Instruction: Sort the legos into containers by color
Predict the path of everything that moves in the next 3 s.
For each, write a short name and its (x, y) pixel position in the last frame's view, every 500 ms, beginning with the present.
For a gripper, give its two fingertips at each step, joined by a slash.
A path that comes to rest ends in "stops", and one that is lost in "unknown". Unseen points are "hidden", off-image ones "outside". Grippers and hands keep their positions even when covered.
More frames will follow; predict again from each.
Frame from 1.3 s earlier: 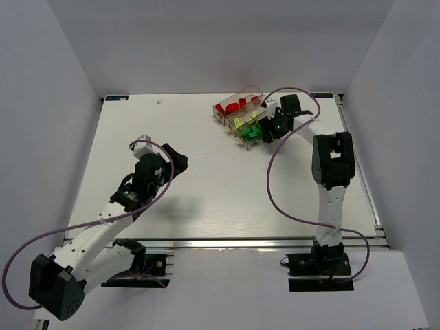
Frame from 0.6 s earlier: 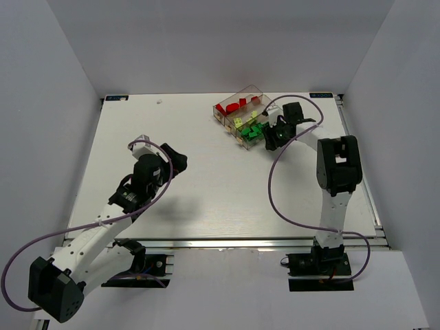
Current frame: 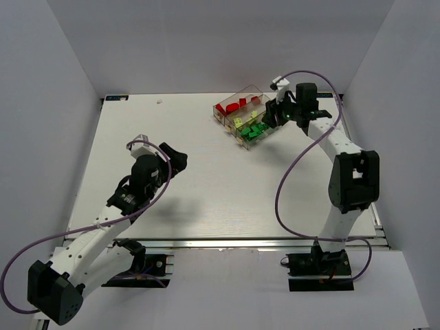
robot's left gripper: (168, 165)/(185, 155) (167, 166)/(183, 156) (167, 168)/(184, 157) (166, 168)/(183, 158) (168, 163)/(186, 155) (172, 156)/(190, 150) (169, 156)/(186, 150)
robot's right gripper: (262, 120)/(271, 114) (248, 116)/(256, 111) (242, 117)/(251, 111) (242, 116)/(255, 106) (270, 119)/(288, 109) (278, 139)/(297, 131) (278, 139)/(297, 132)

